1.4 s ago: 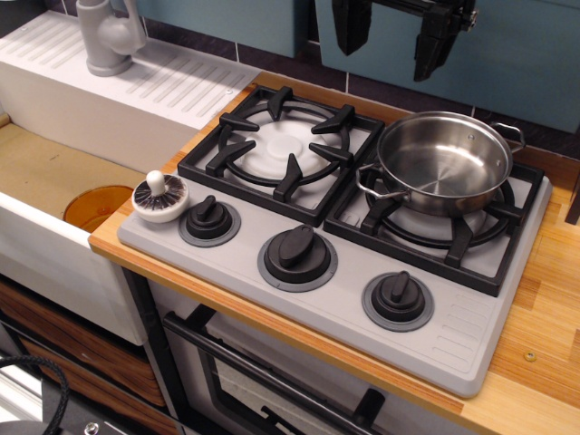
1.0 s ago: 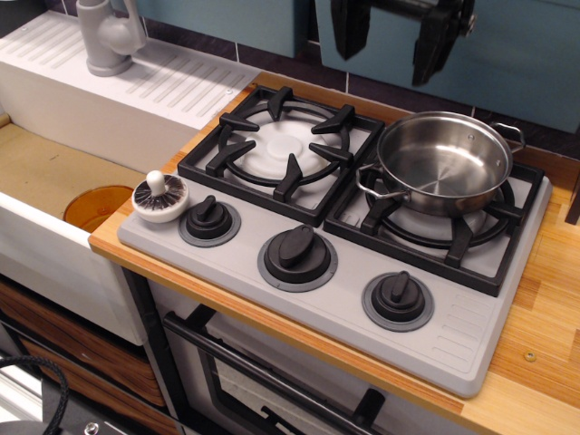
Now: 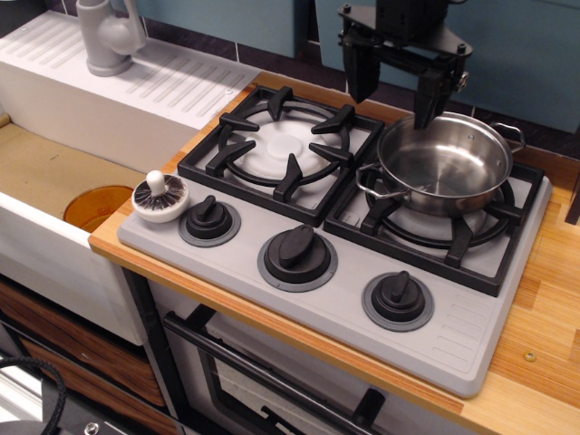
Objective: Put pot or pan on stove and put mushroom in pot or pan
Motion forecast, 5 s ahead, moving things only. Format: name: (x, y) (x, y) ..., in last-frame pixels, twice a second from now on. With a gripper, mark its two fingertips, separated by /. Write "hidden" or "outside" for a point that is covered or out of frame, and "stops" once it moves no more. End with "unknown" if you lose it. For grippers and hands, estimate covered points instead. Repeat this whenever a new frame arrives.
steel pot: (443, 164) (443, 164) (443, 164) (443, 167) (442, 179) (440, 183) (415, 157) (373, 106) (321, 89) (292, 89) (290, 98)
black robot gripper: (358, 102)/(420, 129) (353, 119)/(413, 146) (347, 136)/(406, 163) (348, 149)/(400, 175) (366, 158)/(390, 170) (371, 158)/(384, 165) (350, 125)/(363, 132) (311, 74)/(324, 80) (267, 56)/(279, 63) (240, 59)/(253, 65) (230, 62)/(250, 70)

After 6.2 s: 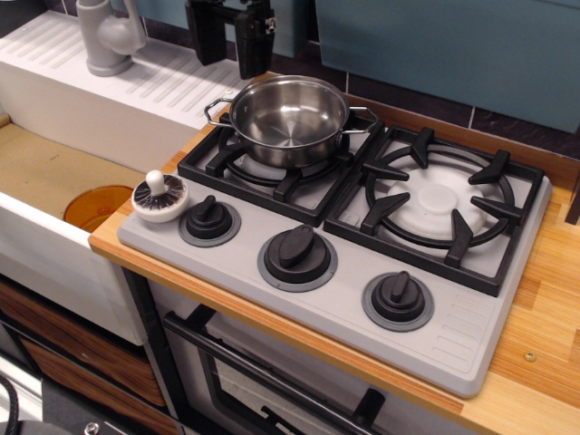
white toy mushroom: (160, 198) (160, 198) (160, 198) (160, 198) (160, 198) (160, 198) (160, 198) (160, 199) (156, 198) (150, 190) (156, 147)
black robot gripper: (207, 64)/(248, 79) (218, 60)/(259, 75) (201, 61)/(244, 82) (183, 88)/(227, 113) (155, 121)/(198, 148) (128, 151)/(170, 179) (125, 171)/(168, 201) (132, 184)/(175, 213) (135, 190)/(178, 221) (130, 186)/(173, 216) (136, 144)/(181, 172)

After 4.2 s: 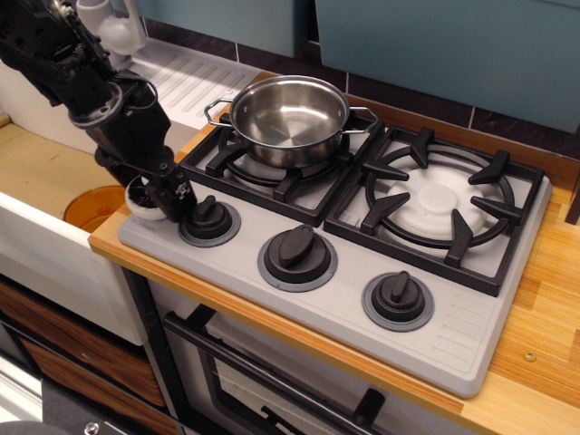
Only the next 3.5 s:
white toy mushroom: (152, 196) (148, 187) (165, 110) (220, 117) (274, 125) (305, 125) (300, 126) (298, 125)
black robot gripper: (132, 191)/(176, 222) (129, 182)/(171, 212) (144, 107)/(192, 134) (193, 97)/(243, 118) (242, 88)/(294, 102) (258, 84)/(311, 94) (244, 69)/(301, 78) (237, 61)/(295, 69)

